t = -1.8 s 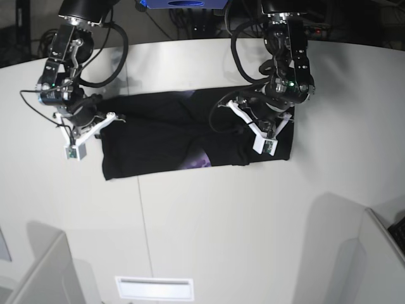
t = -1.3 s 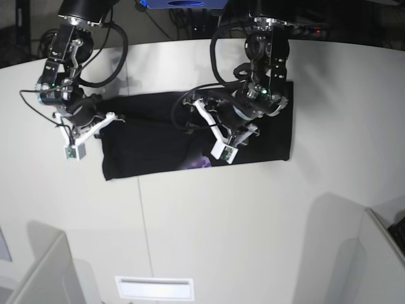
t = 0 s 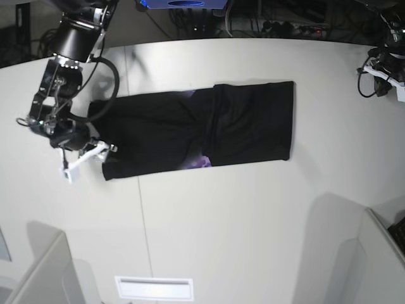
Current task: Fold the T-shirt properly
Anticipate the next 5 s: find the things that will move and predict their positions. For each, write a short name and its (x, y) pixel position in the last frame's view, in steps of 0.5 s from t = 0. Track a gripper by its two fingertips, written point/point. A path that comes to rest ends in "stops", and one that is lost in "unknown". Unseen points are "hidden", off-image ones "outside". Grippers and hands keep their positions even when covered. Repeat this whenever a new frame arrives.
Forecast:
black printed T-shirt: (196, 129) (196, 129) (196, 129) (199, 129) (204, 129) (208, 129) (221, 129) (231, 129) (236, 129) stops
robot's left gripper: (376, 96)/(376, 96) (352, 94)/(351, 94) (326, 106)/(326, 106) (296, 115)/(296, 115) (288, 116)/(288, 116) (309, 125)/(309, 125) (287, 123)/(287, 123) (281, 123)/(280, 123) (275, 122)/(275, 122) (290, 121)/(290, 121) (331, 106)/(330, 106)
robot's right gripper: (118, 162)/(100, 155) (112, 150)/(96, 146) (132, 147)/(116, 145) (126, 143)/(124, 143) (124, 143)/(121, 143) (159, 150)/(156, 151) (199, 148)/(196, 150) (220, 150)/(217, 151) (246, 149)/(243, 151) (249, 143)/(247, 144) (258, 139)/(232, 147)

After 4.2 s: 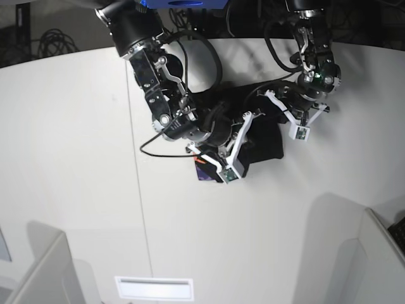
black printed T-shirt: (237, 129) (237, 127) (237, 127) (238, 127) (238, 127) (237, 127) (238, 126) (238, 126) (239, 125) (237, 125) (224, 122)
robot's left gripper: (276, 122)/(276, 122) (312, 113)/(312, 113) (347, 103)/(347, 103) (359, 99)/(359, 99) (358, 99)/(358, 99) (359, 100)/(358, 100) (352, 108)/(352, 108) (348, 113)/(335, 115) (305, 126)/(277, 126) (277, 127)/(257, 127) (248, 127)/(243, 125)
robot's right gripper: (252, 147)/(249, 149) (246, 138)/(243, 139) (260, 138)/(231, 148) (295, 138)/(269, 152) (303, 145)/(282, 159) (224, 149)/(224, 149) (266, 106)/(266, 106) (238, 129)/(238, 129) (215, 120)/(215, 120) (212, 111)/(212, 111) (143, 127)/(143, 127)

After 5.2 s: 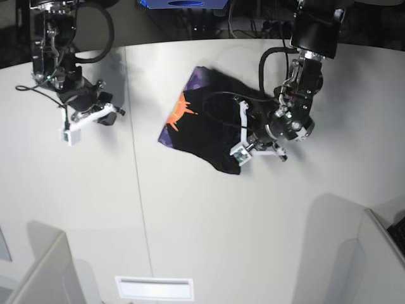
black printed T-shirt: (215, 120) (206, 116) (197, 112) (189, 108) (189, 111) stops
robot's left gripper: (242, 135)/(239, 131) (204, 134)/(203, 129) (186, 135)/(187, 130) (186, 136)/(187, 131) (185, 166)/(190, 135) (211, 226)/(197, 198) (266, 165)/(266, 165) (285, 79)/(285, 79) (293, 18)/(293, 18) (272, 7)/(272, 7) (261, 25)/(261, 25)
robot's right gripper: (112, 127)/(112, 127) (81, 108)/(81, 108) (87, 95)/(86, 95) (87, 93)/(87, 93) (88, 93)/(88, 93) (81, 100)/(81, 100) (71, 101)/(71, 101) (71, 76)/(71, 76) (106, 5)/(106, 5) outside (144, 5)/(144, 5)

